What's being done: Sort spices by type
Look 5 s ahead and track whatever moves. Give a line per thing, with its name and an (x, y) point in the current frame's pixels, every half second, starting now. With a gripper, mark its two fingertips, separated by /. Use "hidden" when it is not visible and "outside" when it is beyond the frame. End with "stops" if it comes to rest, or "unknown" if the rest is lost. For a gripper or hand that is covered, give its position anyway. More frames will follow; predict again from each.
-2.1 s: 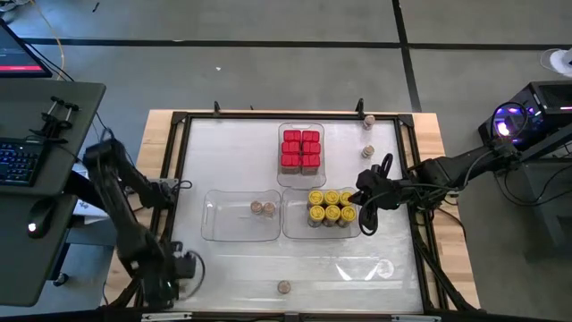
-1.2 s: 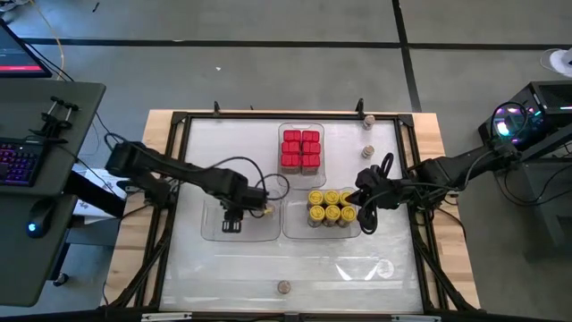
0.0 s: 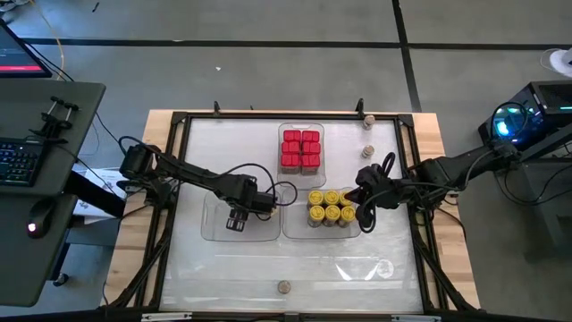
robot's left gripper: (246, 200)/(243, 211) (247, 198)/(242, 211) (241, 194)/(236, 208) (251, 190)/(249, 206) (270, 201)/(270, 217) (270, 209)/(270, 220) (275, 215)/(275, 215) (273, 214)/(273, 214) (273, 213)/(273, 213) (273, 215)/(273, 215) (260, 222)/(260, 222)

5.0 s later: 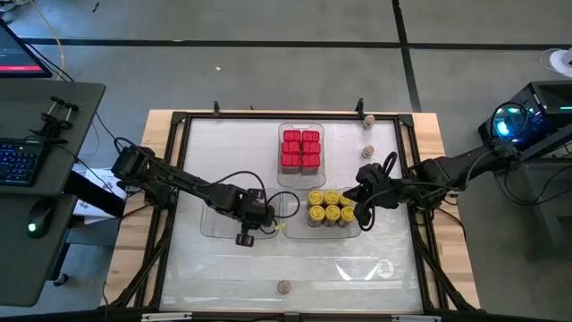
small cork-topped spice jar: (284, 287) (284, 287) (284, 287) (284, 287) (284, 287) (284, 287) (284, 287) hidden hidden hidden (261, 270)
robot's left gripper: (260, 222)/(260, 222) (259, 214)/(259, 214) (260, 207)/(260, 207) (263, 212)/(263, 212) (241, 220)/(241, 220) (248, 239)/(248, 239) (245, 207)/(245, 207) (244, 202)/(244, 202) (244, 199)/(244, 199) (244, 198)/(244, 198) (245, 210)/(245, 210)
robot's right gripper: (343, 195)/(343, 195) (343, 195)/(343, 195) (342, 195)/(342, 195) (342, 195)/(342, 195) (333, 195)/(333, 195) (293, 230)/(293, 230) (293, 295)/(293, 295) (293, 296)/(293, 296) (277, 280)/(277, 280) (257, 259)/(257, 259) (291, 258)/(291, 258)

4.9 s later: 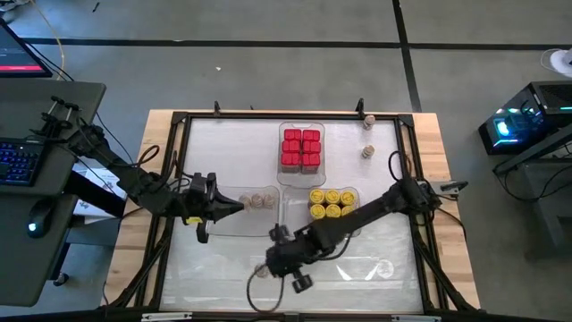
robot's left gripper: (244, 207)/(244, 207) (260, 230)/(258, 237) (254, 264)/(248, 282) (268, 267)/(262, 284) (265, 263)/(258, 279) (265, 264)/(258, 279) (265, 267)/(260, 278) (259, 243)/(256, 254) (240, 190)/(239, 200) (230, 197)/(227, 206) (233, 193)/(229, 206)
robot's right gripper: (276, 266)/(276, 266) (328, 240)/(328, 240) (372, 240)/(372, 240) (366, 249)/(366, 249) (366, 248)/(366, 248) (365, 247)/(365, 247) (364, 247)/(364, 247) (363, 245)/(363, 245) (361, 245)/(361, 245) (357, 240)/(357, 240) (353, 237)/(353, 237)

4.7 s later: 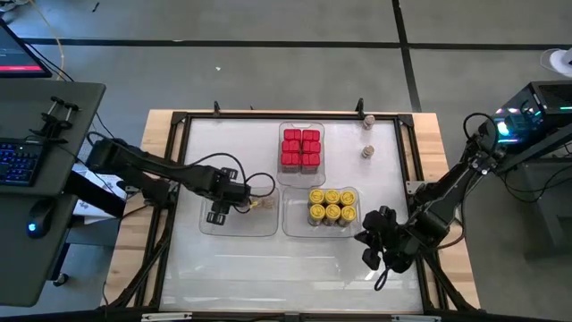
small cork-topped spice jar: (367, 151) (367, 151) (367, 151) hidden (367, 151) (367, 153) (367, 155) (369, 182) (370, 208) hidden hidden
robot's left gripper: (231, 195)/(228, 205) (233, 192)/(229, 205) (232, 190)/(228, 203) (237, 174)/(234, 189) (251, 148)/(254, 162) (256, 128)/(263, 140) (251, 114)/(259, 126) (250, 114)/(259, 127) (250, 123)/(257, 136) stops
robot's right gripper: (355, 238)/(355, 238) (352, 237)/(352, 237) (354, 245)/(354, 245) (337, 196)/(337, 196) (369, 154)/(369, 154) (369, 148)/(369, 148) (369, 148)/(369, 148) (376, 180)/(376, 180) (375, 227)/(375, 227) (337, 273)/(337, 273) (286, 262)/(286, 262)

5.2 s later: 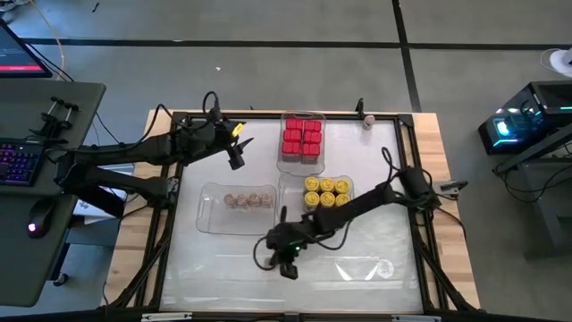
robot's left gripper: (247, 122)/(253, 136) (246, 124)/(253, 137) (255, 146)/(258, 161) (261, 228)/(258, 245) (281, 259)/(274, 273) (286, 261)/(279, 275) (287, 258)/(281, 270) (282, 238)/(279, 247) (244, 194)/(243, 203) (256, 208)/(256, 217) (260, 210)/(259, 221)
robot's right gripper: (273, 265)/(273, 265) (272, 266)/(272, 266) (297, 238)/(297, 238) (346, 211)/(346, 211) (337, 237)/(337, 237) (334, 238)/(334, 238) (334, 238)/(334, 238) (334, 237)/(334, 237) (332, 232)/(332, 232) (329, 225)/(329, 225) (329, 224)/(329, 224)

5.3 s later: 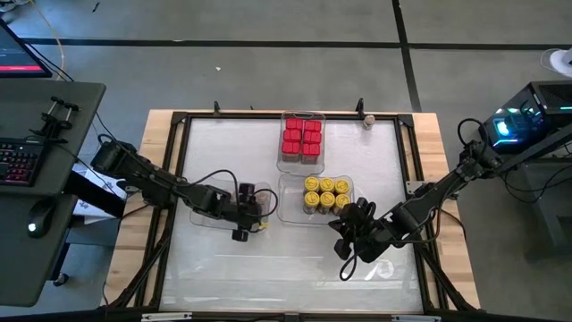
small cork-topped spice jar: (368, 122) (368, 122) (368, 122) (368, 122) (368, 122) (368, 122) hidden (370, 127) (375, 142) (381, 156) (395, 204)
robot's left gripper: (261, 208)/(260, 219) (266, 204)/(264, 215) (266, 201)/(265, 214) (270, 199)/(268, 215) (253, 192)/(250, 208) (253, 172)/(255, 189) (255, 127)/(265, 138) (254, 119)/(264, 130) (253, 119)/(262, 131) (250, 119)/(260, 131) (240, 114)/(250, 130)
robot's right gripper: (329, 224)/(329, 224) (328, 225)/(328, 225) (327, 225)/(327, 225) (327, 226)/(327, 226) (315, 209)/(315, 209) (345, 148)/(345, 148) (373, 115)/(373, 115) (367, 116)/(367, 116) (368, 118)/(368, 118) (379, 145)/(379, 145) (368, 183)/(368, 183)

